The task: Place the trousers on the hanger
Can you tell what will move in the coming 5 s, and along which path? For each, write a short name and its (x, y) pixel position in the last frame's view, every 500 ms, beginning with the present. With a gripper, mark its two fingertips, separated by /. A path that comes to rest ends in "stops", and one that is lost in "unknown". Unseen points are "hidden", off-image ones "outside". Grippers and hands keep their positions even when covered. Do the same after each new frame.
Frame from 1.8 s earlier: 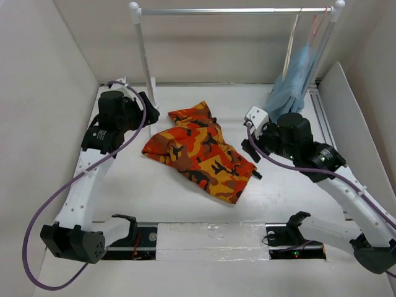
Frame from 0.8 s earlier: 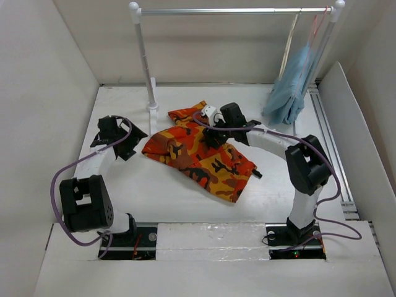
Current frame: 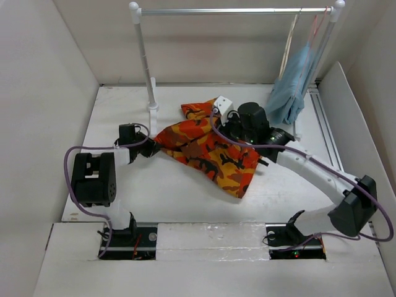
orange camouflage trousers: (210, 147) (196, 119) (202, 125) (221, 151) (223, 152) (224, 153) (228, 155) (232, 157) (233, 158) (232, 162) (233, 166)
robot's left gripper: (162, 146)/(162, 145) (105, 44)/(106, 43) (146, 56)/(149, 55) (145, 128)/(156, 122) (163, 170)/(172, 165) (157, 148)/(158, 147) (120, 133)/(121, 132) (120, 156)/(121, 155) (90, 162)/(100, 149) (110, 158)/(124, 143) (115, 160)/(125, 149)
robot's right gripper: (217, 129)/(217, 129) (234, 92)/(234, 92) (277, 99)/(277, 99) (285, 109)/(285, 109) (285, 108)/(285, 108) (301, 114)/(301, 114) (329, 139)/(329, 139) (289, 116)/(290, 116) (209, 197)/(215, 184) (212, 193)/(212, 193) (231, 217)/(236, 204)

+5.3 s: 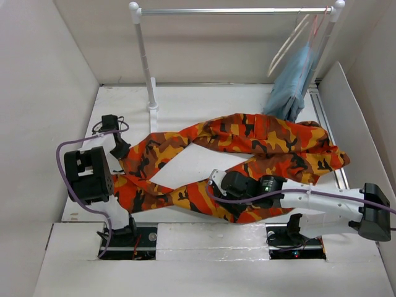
orange camouflage trousers: (233, 167) (233, 167) (233, 167) (233, 167) (234, 167) (233, 167) (227, 165) (227, 165) (227, 165) (220, 169) (210, 173)
robot's left gripper: (125, 156)/(126, 155) (107, 105)/(108, 104) (144, 155)/(156, 151) (152, 169)/(162, 166) (159, 168)/(160, 167) (125, 110)/(126, 109) (109, 131)/(122, 122) (209, 143)/(225, 145) (259, 187)/(272, 198) (246, 203)/(247, 204) (214, 197)/(217, 199)
robot's right gripper: (228, 210)/(235, 197) (231, 174)/(241, 165) (245, 165)/(246, 164) (252, 160)/(255, 158) (256, 156)/(259, 154) (260, 156)/(264, 153) (264, 151)/(277, 146) (295, 157)/(313, 162) (313, 115)/(335, 122) (305, 149)/(325, 159) (303, 158)/(320, 168)

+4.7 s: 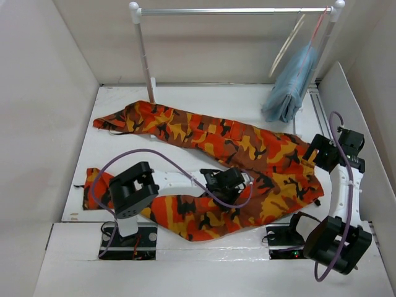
orange camouflage trousers: (213, 173) (208, 173) (209, 173) (223, 166) stops
robot's left gripper: (227, 210)/(229, 211) (212, 185)/(222, 190) (197, 156)/(208, 157) (137, 133)/(146, 123) (126, 145)/(132, 134) (126, 135)/(128, 130) (125, 141)/(126, 140) (107, 137)/(116, 126) (122, 144)/(130, 141) (121, 139)/(123, 139) (104, 103)/(105, 102)
robot's right gripper: (305, 156)/(324, 167) (298, 157)/(314, 167) (310, 156)/(310, 156) (306, 114)/(321, 119) (226, 173)/(234, 166) (181, 194)/(187, 179) (192, 202)/(198, 187) (198, 204)/(203, 188) stops

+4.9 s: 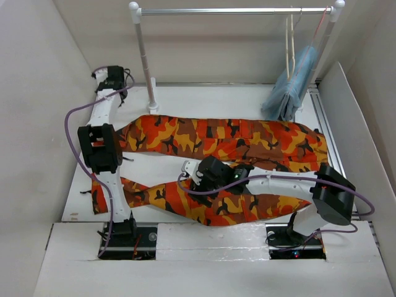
robot's left gripper: (107, 110)/(108, 110) (126, 140)/(131, 138) (123, 144)/(128, 142) (120, 144)/(122, 143) (107, 108)/(109, 107) (98, 122)/(115, 114) (105, 147)/(117, 135) (110, 146)/(122, 132) (107, 135)/(116, 125) (102, 135)/(111, 126) (100, 159)/(112, 147)
robot's right gripper: (198, 202)/(204, 185) (200, 198)/(206, 181) (202, 198)/(208, 182) (203, 199)/(209, 183) (205, 196)/(211, 180) (208, 191)/(212, 181) (212, 182)/(215, 175) (186, 185)/(191, 172) (161, 189)/(161, 189) (163, 171)/(163, 171) (172, 149)/(179, 137)

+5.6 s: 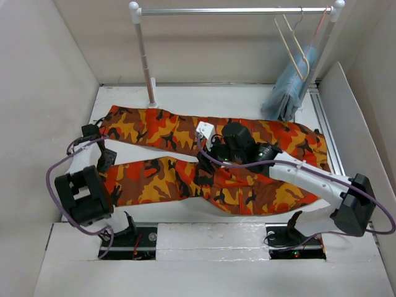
orange camouflage trousers: (217, 162) (216, 161) (213, 158) (211, 157) (211, 157) (212, 157) (216, 157) (218, 157) (219, 157) (220, 150) (219, 138)
robot's left gripper: (104, 180)/(112, 165) (104, 163)/(105, 162) (103, 135)/(103, 134) (83, 163)/(91, 148) (87, 183)/(90, 173) (92, 169)/(93, 168) (104, 142)/(104, 140) (116, 130)/(116, 129) (115, 133)/(115, 131) (111, 134)/(111, 133) (91, 120)/(92, 119)
robot's right gripper: (195, 166)/(201, 152) (212, 158)/(219, 145) (215, 159)/(223, 147) (218, 164)/(221, 157) (230, 171)/(230, 170) (248, 177)/(257, 171) (283, 184)/(294, 190) (297, 189)/(304, 197) (289, 198)/(291, 201) (302, 188)/(302, 188) (307, 131)/(307, 131)

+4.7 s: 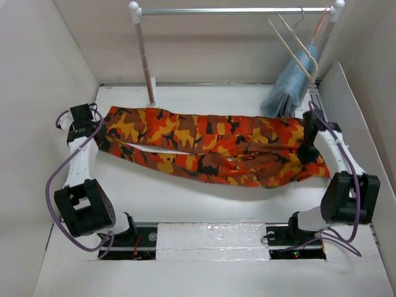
orange camouflage trousers: (220, 145) (218, 134) (219, 134) (219, 134) (219, 134) (219, 134) (219, 135) (217, 135) (217, 135) (216, 135) (217, 141)
robot's left gripper: (103, 133)/(103, 132) (93, 106)/(94, 104) (98, 101)/(99, 100) (93, 132)/(97, 126) (104, 127)/(107, 121) (109, 132)/(111, 127) (102, 129)/(103, 128) (92, 143)/(100, 132) (103, 142)/(109, 132) (106, 135)/(106, 134) (103, 141)/(104, 140)
robot's right gripper: (305, 164)/(305, 164) (305, 122)/(305, 122) (295, 132)/(315, 138) (275, 152)/(275, 152) (259, 171)/(264, 171) (258, 173)/(263, 172) (254, 175)/(259, 175) (251, 172)/(257, 171) (269, 161)/(286, 165) (296, 148)/(306, 162) (310, 152)/(310, 153)

